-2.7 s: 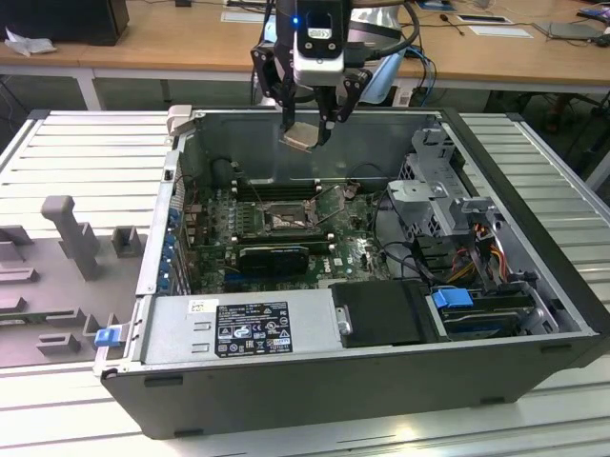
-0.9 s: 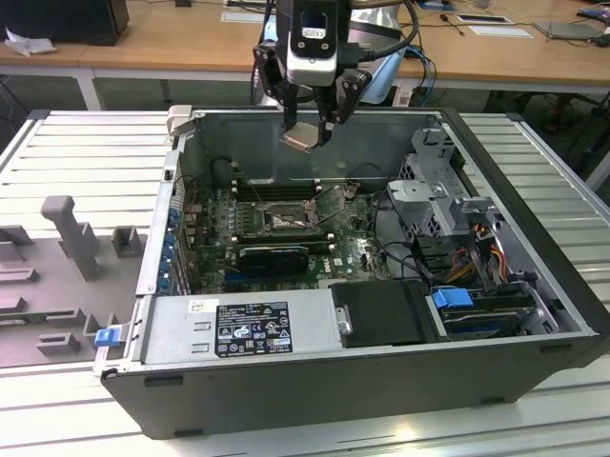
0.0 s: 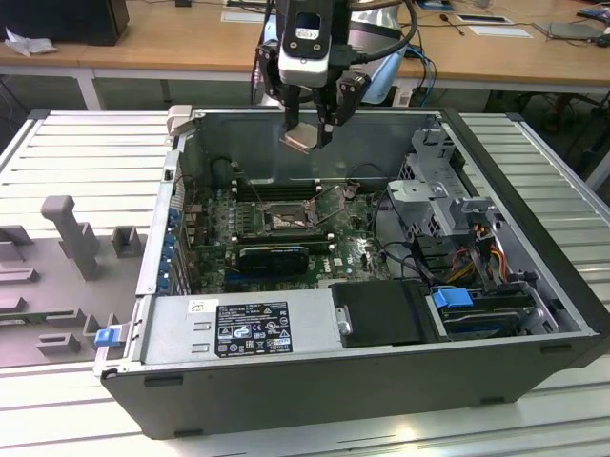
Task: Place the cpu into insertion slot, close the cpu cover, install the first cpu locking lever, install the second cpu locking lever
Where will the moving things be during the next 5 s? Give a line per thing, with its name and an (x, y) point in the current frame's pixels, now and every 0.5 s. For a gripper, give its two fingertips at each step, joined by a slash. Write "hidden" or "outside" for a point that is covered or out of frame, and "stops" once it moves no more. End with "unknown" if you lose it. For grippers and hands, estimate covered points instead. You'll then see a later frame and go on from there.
square silver CPU: (301, 138) (302, 142) (302, 147) (302, 153) (301, 160) (301, 166) (301, 174) (301, 181) (299, 188) (297, 197) (295, 200)
gripper: (322, 146)/(295, 132) (321, 151)/(297, 135) (320, 159)/(298, 142) (318, 166)/(299, 148) (315, 174)/(301, 154) (314, 180)/(303, 160) (311, 187)/(304, 166) (309, 195)/(305, 174) (305, 202)/(302, 181) (303, 211)/(300, 191) (299, 215)/(296, 194)

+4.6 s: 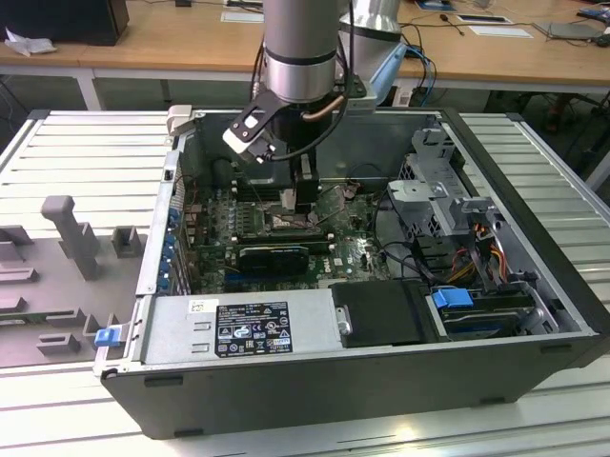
square silver CPU: (296, 199) (294, 201) (292, 202) (290, 204) (288, 206) (287, 209) (287, 211) stops
gripper: (302, 213)/(299, 193) (299, 214)/(296, 194) (297, 216)/(294, 196) (294, 217)/(291, 197) (290, 219)/(288, 199) (290, 222)/(287, 203) (289, 225)/(288, 206) stops

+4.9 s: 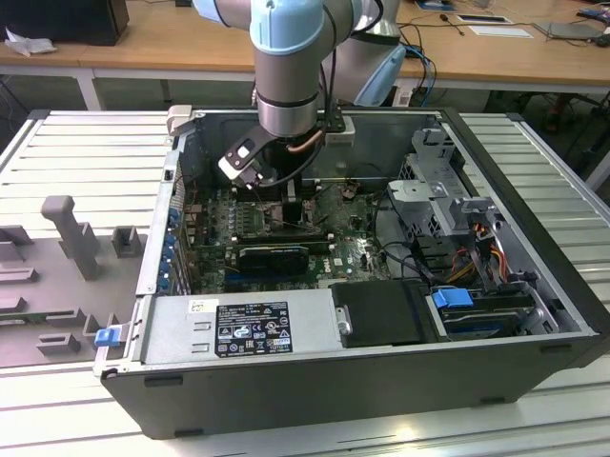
gripper: (290, 229)/(289, 209) (291, 226)/(289, 204) (290, 218)/(290, 208) (290, 212)/(290, 211) (290, 210)/(290, 210) (290, 208)/(290, 208) (294, 207)/(293, 207) (294, 203)/(294, 203) (294, 200)/(294, 200) (299, 198)/(299, 198) (303, 198)/(303, 198)

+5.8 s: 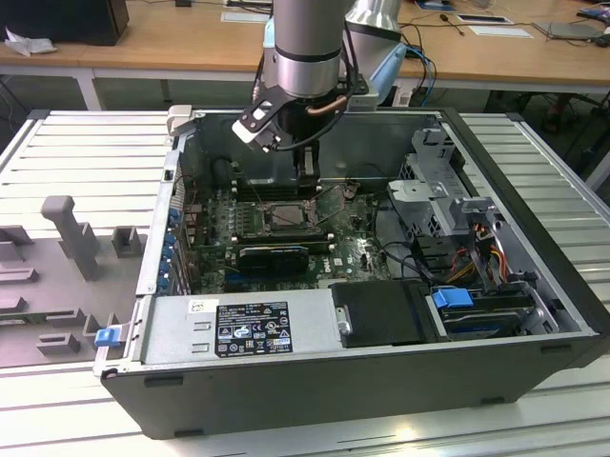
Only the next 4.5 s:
gripper: (304, 195)/(304, 195) (308, 195)/(308, 194) (308, 193)/(308, 193) (314, 191)/(314, 191) (328, 191)/(327, 191) (338, 192)/(338, 192) (348, 193)/(348, 193) (355, 198)/(355, 198) (352, 199)/(352, 199) (349, 198)/(349, 198)

